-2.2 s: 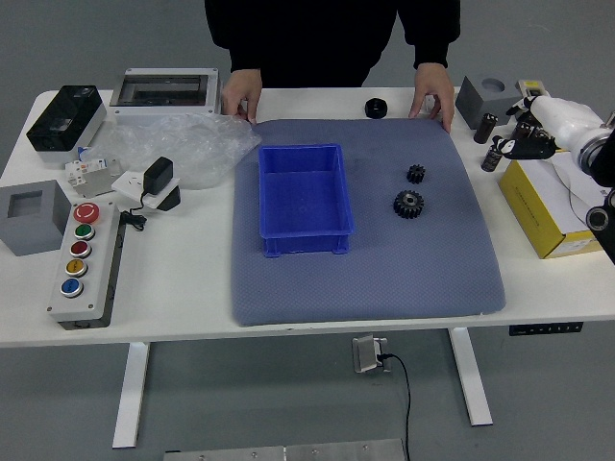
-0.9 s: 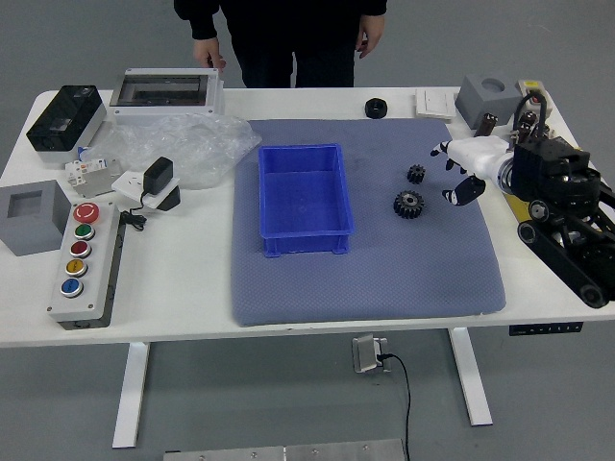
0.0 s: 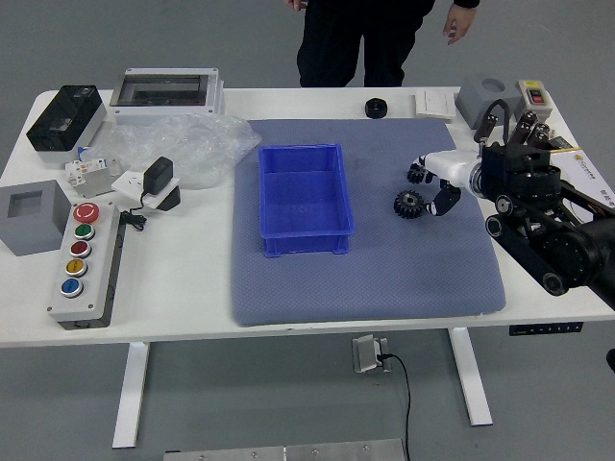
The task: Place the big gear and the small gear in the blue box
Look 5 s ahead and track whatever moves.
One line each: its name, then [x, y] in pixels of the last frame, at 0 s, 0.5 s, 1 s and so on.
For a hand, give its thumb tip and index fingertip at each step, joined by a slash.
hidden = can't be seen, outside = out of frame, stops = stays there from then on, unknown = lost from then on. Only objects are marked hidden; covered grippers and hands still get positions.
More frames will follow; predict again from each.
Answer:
big black gear: [408, 204] [408, 204] [408, 204] [408, 204] [408, 204] [408, 204] [411, 197] [414, 190] [417, 183] [411, 179] [364, 187]
white and black robot hand: [429, 206]/[411, 170] [425, 211]/[408, 176] [420, 216]/[408, 180] [413, 218]/[408, 180] [404, 220]/[407, 184] [398, 218]/[406, 188] [404, 210]/[410, 181] [409, 203]/[414, 174] [415, 195]/[418, 167] [411, 191]/[411, 163] [365, 200]/[363, 170]
human hand on the left: [298, 10]/[291, 7] outside outside [318, 10]/[311, 9] [304, 40]/[296, 39] [268, 75]/[260, 74] [279, 73]/[269, 77] [290, 71]/[278, 81] [301, 70]/[287, 84] [307, 66]/[293, 84] [297, 58]/[285, 70]
human hand on the right: [445, 35]/[449, 43] [394, 5]/[397, 18] [421, 12]/[423, 17] [443, 38]/[444, 47] [444, 61]/[444, 69] [418, 65]/[419, 74] [419, 74]/[424, 85] [421, 83]/[429, 95] [422, 91]/[434, 106] [423, 103]/[440, 120] [425, 127]/[447, 148]

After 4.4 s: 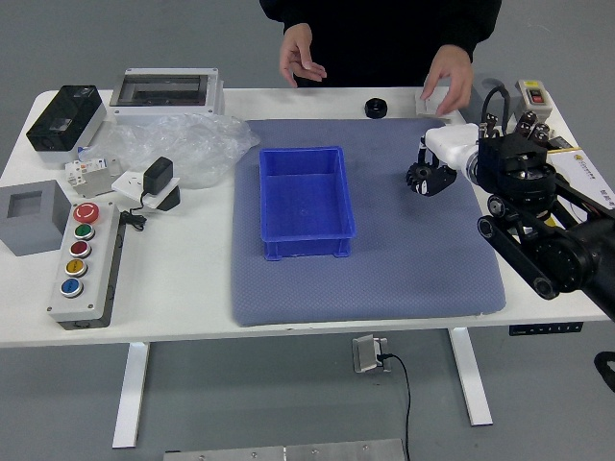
big black gear: [420, 178] [373, 185] [326, 192] [301, 199] [313, 214] [323, 233] stops
white and black robot hand: [420, 189]/[421, 161] [374, 198]/[372, 169] [329, 208]/[324, 176] [305, 215]/[298, 182] [307, 218]/[298, 175] [324, 207]/[317, 150] [379, 184]/[380, 135] [406, 191]/[406, 152] [421, 199]/[419, 167] [433, 206]/[430, 180] [433, 206]/[429, 181]
human hand on the left: [309, 68]/[294, 86] [299, 59]/[287, 73] [289, 50]/[279, 59] [266, 55]/[259, 61] [234, 74]/[229, 80] [237, 65]/[233, 72] [259, 67]/[258, 92] [255, 86]/[249, 111] [250, 67]/[244, 82] [246, 57]/[241, 62] [248, 72]/[243, 77]
human hand on the right: [423, 98]/[438, 114] [425, 122]/[445, 142] [427, 147]/[452, 170] [404, 112]/[424, 138] [370, 50]/[377, 71] [380, 72]/[388, 83] [392, 79]/[396, 83] [394, 76]/[396, 82] [400, 78]/[403, 84] [402, 80]/[406, 86] [400, 75]/[403, 81]

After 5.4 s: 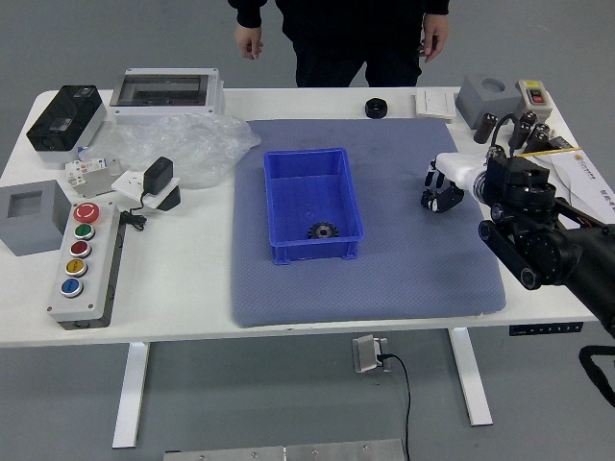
small black gear: [430, 200] [431, 200] [431, 202] [432, 203] [435, 202] [439, 194] [439, 169] [361, 153] [317, 171] [293, 222] [283, 244]
white and black robot hand: [430, 206]/[428, 184] [430, 207]/[427, 185] [430, 210]/[427, 191] [430, 210]/[427, 191] [432, 210]/[431, 192] [436, 201]/[436, 183] [437, 178]/[436, 158] [363, 165]/[356, 142] [320, 184]/[311, 161] [314, 189]/[307, 153] [356, 168]/[360, 127]
human hand on the left: [256, 55]/[248, 58] [392, 49]/[385, 53] [439, 75]/[432, 79] [463, 71]/[455, 72] outside outside outside [561, 27]/[557, 30] outside [254, 21]/[243, 24] [303, 61]/[294, 72]
human hand on the right: [426, 54]/[427, 61] [491, 9]/[492, 12] [569, 51]/[568, 58] outside outside outside outside [601, 127]/[605, 137] [554, 93]/[559, 100] [469, 62]/[468, 67] [419, 58]/[411, 64]

